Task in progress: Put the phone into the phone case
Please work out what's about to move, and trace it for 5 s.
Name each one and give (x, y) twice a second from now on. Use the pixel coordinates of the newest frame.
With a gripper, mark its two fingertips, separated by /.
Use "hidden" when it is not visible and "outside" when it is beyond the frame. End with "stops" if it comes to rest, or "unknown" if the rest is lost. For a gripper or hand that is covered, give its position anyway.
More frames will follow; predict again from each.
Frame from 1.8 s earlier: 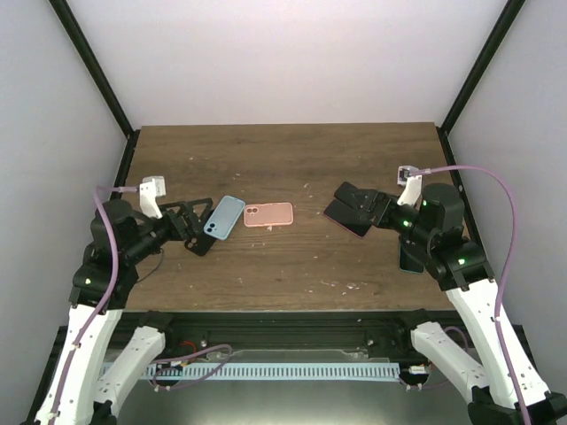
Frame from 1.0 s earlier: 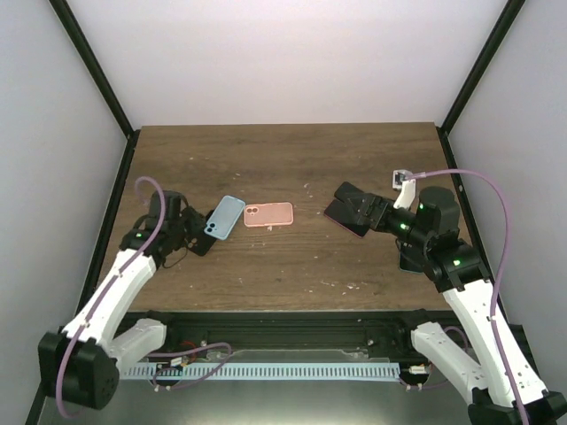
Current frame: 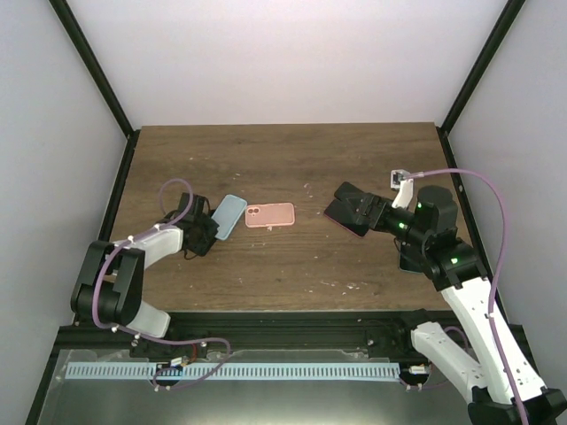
light blue phone case: (227, 216) (224, 209) (259, 226) (280, 270) (282, 274) stops
black phone with purple edge: (348, 217) (348, 217) (348, 217) (348, 217) (348, 217) (341, 217) (327, 218) (326, 218) (328, 218) (329, 221) (330, 226)
robot's left gripper: (211, 234)/(213, 231) (201, 219)/(202, 219) (233, 224)/(233, 223) (257, 258)/(257, 258) (260, 262)/(264, 263) (249, 250)/(270, 253) (244, 266)/(262, 265) (251, 273)/(265, 269) (251, 278)/(265, 273) (255, 282)/(268, 276) (260, 261)/(273, 256)
robot's right gripper: (344, 196)/(367, 201) (342, 196)/(365, 202) (337, 189)/(364, 197) (353, 198)/(380, 210) (351, 208)/(377, 220) (346, 210)/(371, 220) (327, 222)/(349, 225) (317, 217)/(343, 213) (311, 217)/(337, 209) (315, 223)/(341, 212) (317, 222)/(338, 214)

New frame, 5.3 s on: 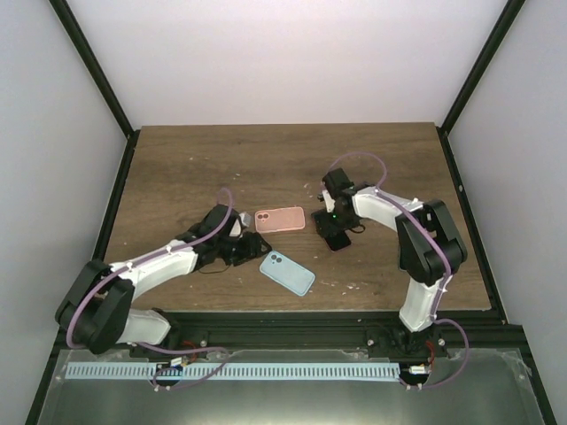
black phone with purple edge: (331, 229) (308, 248) (292, 267) (289, 269) (288, 270) (286, 270) stops
robot's left gripper: (257, 254)/(271, 249) (245, 257)/(260, 249) (245, 261)/(258, 252) (247, 265)/(259, 256) (248, 265)/(259, 257) (249, 265)/(259, 257) (249, 265)/(260, 257) stops
robot's right gripper: (319, 232)/(340, 225) (293, 258)/(312, 245) (280, 275)/(297, 259) (280, 278)/(295, 261) (279, 279)/(295, 261) (276, 278)/(291, 260) (275, 278)/(290, 259) (272, 277)/(286, 258) (272, 279)/(286, 260) (274, 280)/(290, 260) (273, 278)/(292, 254)

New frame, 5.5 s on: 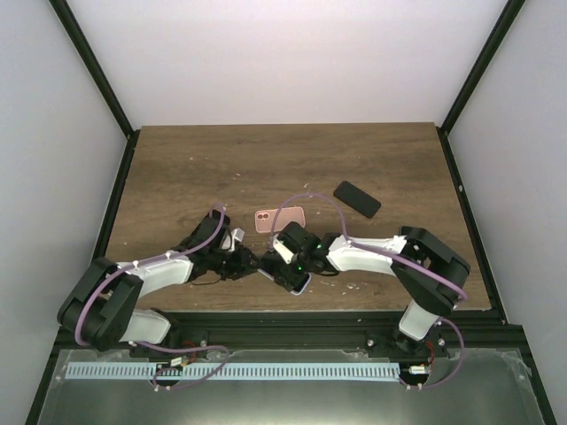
light blue phone case: (284, 272) (280, 272) (275, 273) (275, 273) (275, 273) (275, 273) (274, 273) (273, 273) (271, 274) (269, 275) (265, 277)
black phone with purple edge: (284, 271) (280, 270) (275, 272) (275, 272) (275, 272) (275, 272) (274, 272) (273, 272) (271, 273) (269, 274) (265, 276)
robot's left gripper: (258, 269)/(263, 265) (252, 261)/(259, 257) (251, 261)/(259, 257) (252, 260)/(259, 257) (253, 261)/(259, 258) (255, 263)/(262, 259) (249, 261)/(256, 257) (251, 266)/(255, 264) (251, 273)/(258, 269) (252, 275)/(256, 273) (251, 277)/(256, 274)
robot's right gripper: (276, 282)/(292, 263) (271, 279)/(289, 265) (262, 279)/(285, 267) (262, 279)/(285, 267) (262, 280)/(285, 267) (259, 279)/(284, 265) (263, 277)/(284, 265) (266, 274)/(283, 266) (266, 272)/(282, 266) (266, 276)/(280, 274) (265, 274)/(278, 276)

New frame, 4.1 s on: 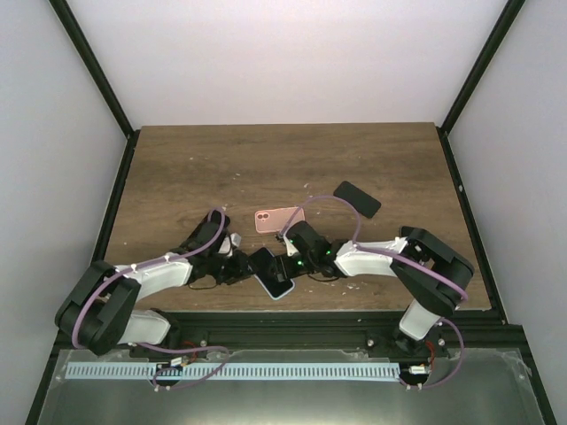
light blue phone case: (271, 274) (268, 276) (264, 278) (262, 277) (263, 267) (266, 257) (268, 253) (269, 254) (270, 255) (269, 255) (267, 251)
black phone with purple edge: (271, 273) (268, 275) (264, 277) (262, 276) (263, 266) (266, 257) (268, 253) (269, 253) (270, 255) (269, 255) (267, 251)
robot's left gripper: (251, 274)/(258, 270) (252, 275)/(257, 273) (251, 277)/(255, 274) (249, 277)/(254, 275) (247, 274)/(255, 268) (243, 229)/(251, 228) (249, 226)/(251, 228) (250, 230)/(252, 233) (253, 235)/(253, 236) stops
robot's right gripper: (267, 273)/(282, 268) (267, 274)/(280, 275) (265, 274)/(277, 276) (264, 274)/(272, 276) (269, 273)/(271, 273) (282, 253)/(283, 251) (281, 256)/(281, 254) (288, 253)/(288, 252) (284, 258)/(284, 256) (281, 259)/(281, 256) (278, 252)/(278, 251)

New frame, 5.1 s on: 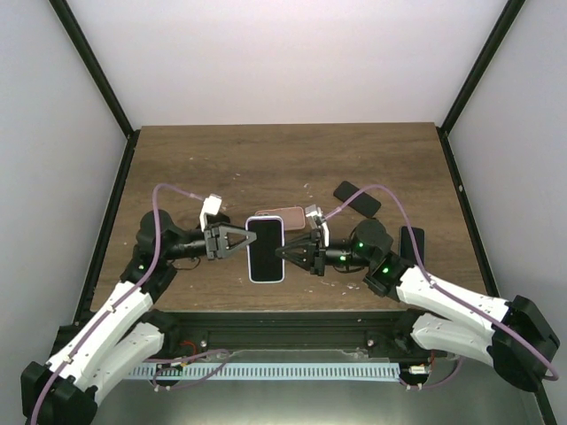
light blue phone case: (265, 250) (266, 252) (264, 258) (265, 255) (266, 248) (273, 261) (280, 271) (284, 274) stops
black phone with purple edge: (265, 250) (266, 252) (264, 258) (265, 255) (266, 248) (273, 261) (279, 270) (283, 274) stops
robot's left gripper: (256, 235)/(257, 237) (258, 238)/(258, 239) (257, 243)/(258, 243) (257, 240)/(258, 241) (257, 226)/(259, 227) (245, 229)/(261, 230) (234, 229)/(254, 233) (231, 230)/(252, 235) (227, 232)/(249, 239) (227, 234)/(247, 243) (225, 233)/(245, 244)
robot's right gripper: (276, 251)/(277, 250) (274, 238)/(278, 230) (275, 227)/(275, 227) (271, 239)/(277, 234) (274, 248)/(275, 247) (281, 264)/(282, 264) (287, 274)/(288, 274) (289, 274)/(296, 274) (290, 249)/(311, 248) (317, 197)/(346, 193) (343, 194)/(370, 190)

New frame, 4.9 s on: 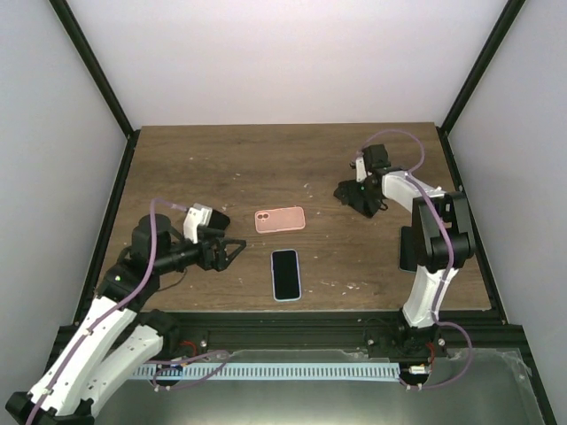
pink phone case: (280, 220) (280, 220) (280, 220) (280, 220) (280, 220) (280, 220) (282, 220) (293, 221) (301, 228) stops
black phone: (357, 199) (357, 199) (354, 205) (350, 211) (347, 212) (345, 215) (345, 215) (345, 212) (339, 208) (318, 210) (303, 215)
robot's left gripper: (225, 234)/(246, 244) (226, 233)/(246, 243) (225, 233)/(246, 243) (224, 233)/(245, 238) (223, 232)/(239, 224) (243, 229)/(256, 224) (252, 222)/(260, 220) (275, 219)/(275, 219) (274, 215)/(283, 217) (252, 205)/(273, 198) (242, 219)/(261, 210)
robot's right gripper: (341, 196)/(369, 192) (342, 192)/(368, 189) (340, 195)/(364, 194) (339, 209)/(361, 208) (337, 214)/(359, 210) (332, 218)/(357, 212) (336, 221)/(357, 215) (334, 221)/(356, 216) (332, 212)/(354, 208) (306, 221)/(322, 207) (297, 226)/(309, 209)

